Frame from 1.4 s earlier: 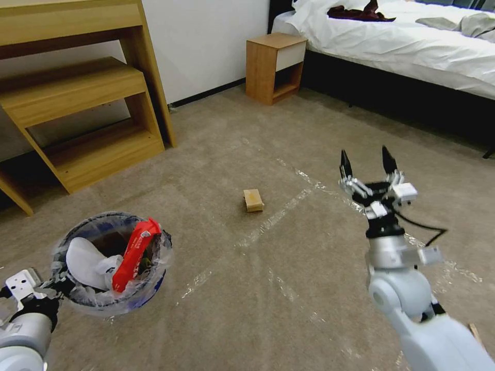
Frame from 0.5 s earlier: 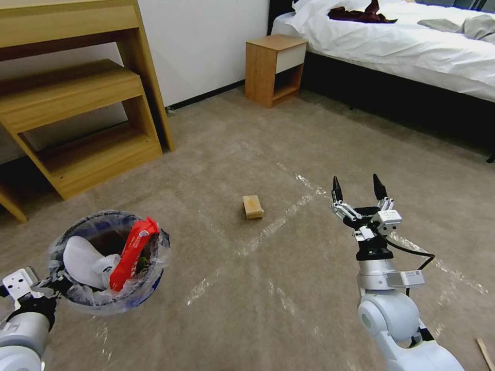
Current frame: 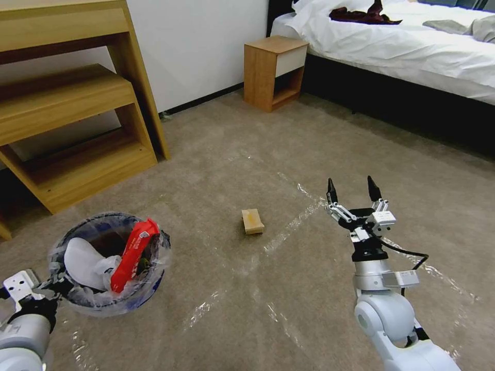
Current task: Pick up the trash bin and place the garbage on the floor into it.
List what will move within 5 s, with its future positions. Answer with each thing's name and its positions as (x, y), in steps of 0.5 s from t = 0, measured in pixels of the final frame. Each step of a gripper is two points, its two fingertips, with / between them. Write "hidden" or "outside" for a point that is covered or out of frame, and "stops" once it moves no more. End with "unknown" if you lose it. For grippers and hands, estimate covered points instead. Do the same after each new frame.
brown paper bag: (252, 221) (252, 228) (253, 234) (253, 238) (253, 239) (254, 250) stops
robot's left gripper: (66, 267)/(66, 267) (67, 268)/(68, 268) (68, 269)/(68, 269) (67, 269)/(68, 269) (69, 268)/(69, 268) (66, 269)/(66, 268) (73, 266)/(73, 266) (74, 269)/(75, 268) (72, 273)/(72, 273) (70, 276)/(71, 276) (70, 277)/(70, 277)
robot's right gripper: (370, 179)/(331, 181) (367, 179)/(328, 181) (366, 180)/(327, 182) (364, 181)/(326, 183) (361, 183)/(323, 186) (350, 182)/(314, 184) (330, 225)/(302, 213) (307, 268)/(280, 254) (282, 283)/(260, 264) (275, 284)/(255, 266) (270, 282)/(251, 266)

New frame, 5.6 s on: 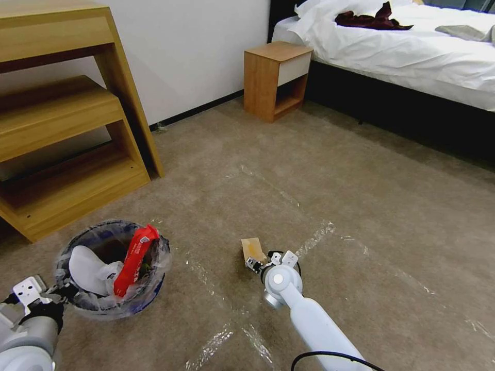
trash bin with plastic liner: (113, 270) (113, 271) (112, 272) (115, 273) (118, 273) (119, 273) (118, 273) (118, 274) (120, 271) (126, 265) (132, 258)
brown paper bag: (254, 252) (254, 252) (254, 252) (250, 249) (249, 247) (250, 247) (254, 246) (260, 233) (242, 211) (187, 194) (131, 177)
red wrapper: (135, 260) (135, 261) (135, 262) (138, 263) (140, 263) (142, 262) (141, 262) (141, 263) (143, 261) (148, 256) (154, 250)
white face mask: (94, 271) (93, 273) (92, 274) (95, 275) (97, 274) (98, 274) (98, 274) (98, 274) (101, 272) (107, 265) (113, 258)
robot's left gripper: (71, 274)/(71, 274) (71, 276)/(71, 276) (70, 277)/(70, 277) (72, 279)/(73, 279) (74, 279)/(75, 279) (76, 278)/(76, 278) (76, 278)/(76, 278) (75, 279)/(76, 279) (77, 274)/(78, 274) (89, 266)/(89, 265) (92, 261)/(92, 261)
robot's right gripper: (269, 275)/(250, 260) (267, 265)/(251, 249) (261, 264)/(246, 249) (261, 256)/(250, 246) (259, 255)/(253, 249) (261, 254)/(258, 252) (265, 253)/(263, 252) (272, 246)/(272, 246) (282, 194)/(281, 194) (242, 152)/(241, 152) (171, 185)/(171, 185)

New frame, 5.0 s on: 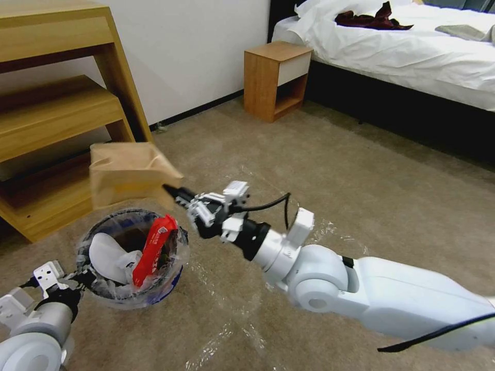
trash bin with plastic liner: (132, 258) (131, 256) (128, 255) (128, 250) (128, 250) (129, 251) (129, 251) (129, 252) (129, 253) (124, 252) (114, 251)
brown paper bag: (131, 177) (129, 197) (137, 215) (132, 230) (118, 235) (117, 244) (128, 256) (129, 257) (128, 261) (124, 257) (116, 257)
red wrapper: (154, 250) (153, 249) (152, 247) (154, 245) (152, 243) (153, 244) (155, 244) (156, 244) (155, 244) (153, 243) (145, 243)
white face mask: (113, 258) (112, 257) (111, 255) (110, 251) (111, 251) (111, 251) (110, 251) (110, 252) (108, 253) (101, 253) (90, 252)
robot's left gripper: (92, 261)/(92, 261) (91, 258)/(91, 258) (90, 257)/(91, 257) (91, 253)/(91, 253) (92, 253)/(92, 253) (92, 254)/(92, 254) (92, 255)/(92, 255) (93, 255)/(93, 255) (92, 257)/(92, 257) (87, 257)/(87, 257) (74, 254)/(74, 254)
robot's right gripper: (171, 185)/(171, 185) (153, 211)/(152, 211) (163, 219)/(163, 219) (157, 232)/(157, 232) (146, 235)/(146, 235) (141, 235)/(140, 235) (150, 228)/(136, 244) (161, 218)/(133, 250) (142, 187)/(107, 216) (210, 44)/(170, 53) (383, 38)/(350, 34)

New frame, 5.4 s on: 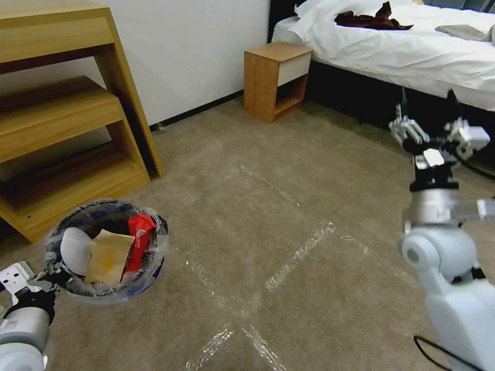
trash bin with plastic liner: (107, 250) (106, 251) (105, 251) (106, 252) (106, 254) (107, 256) (113, 257) (124, 257) (127, 257) stops
brown paper bag: (109, 257) (109, 258) (108, 259) (109, 259) (110, 262) (110, 264) (116, 264) (126, 264) (129, 264) stops
red wrapper: (138, 243) (139, 243) (139, 244) (140, 245) (141, 247) (141, 249) (146, 248) (155, 247) stops
white face mask: (80, 252) (80, 251) (79, 251) (79, 251) (80, 254) (80, 256) (87, 257) (99, 258) (103, 258) stops
robot's left gripper: (63, 257)/(63, 256) (60, 254)/(60, 254) (59, 252)/(59, 252) (60, 256)/(60, 256) (61, 259)/(62, 259) (61, 260)/(61, 259) (65, 261)/(65, 261) (83, 263)/(84, 262) (87, 262)/(88, 262) stops
robot's right gripper: (453, 95)/(405, 93) (419, 172)/(374, 167) (387, 205)/(348, 201) (396, 200)/(356, 194) (393, 201)/(352, 197) (390, 202)/(349, 199) (387, 203)/(347, 200) (384, 202)/(345, 199) (380, 203)/(341, 200) (376, 205)/(338, 203) (375, 206)/(337, 203)

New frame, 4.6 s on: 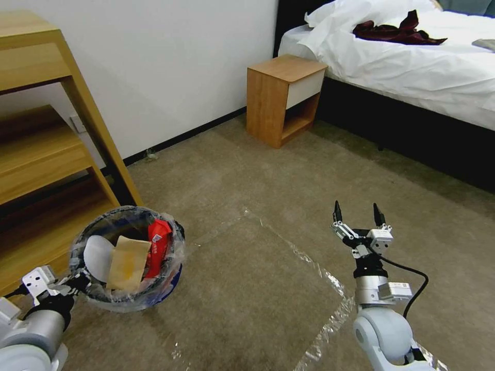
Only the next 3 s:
trash bin with plastic liner: (128, 259) (128, 259) (132, 262) (135, 264) stops
brown paper bag: (128, 264) (130, 265) (133, 267) (136, 268) stops
red wrapper: (158, 247) (159, 248) (162, 251) (165, 253) stops
white face mask: (104, 259) (104, 260) (108, 263) (111, 264) stops
robot's left gripper: (88, 263)/(88, 263) (89, 264)/(89, 264) (93, 267)/(93, 266) (96, 268)/(96, 268) stops

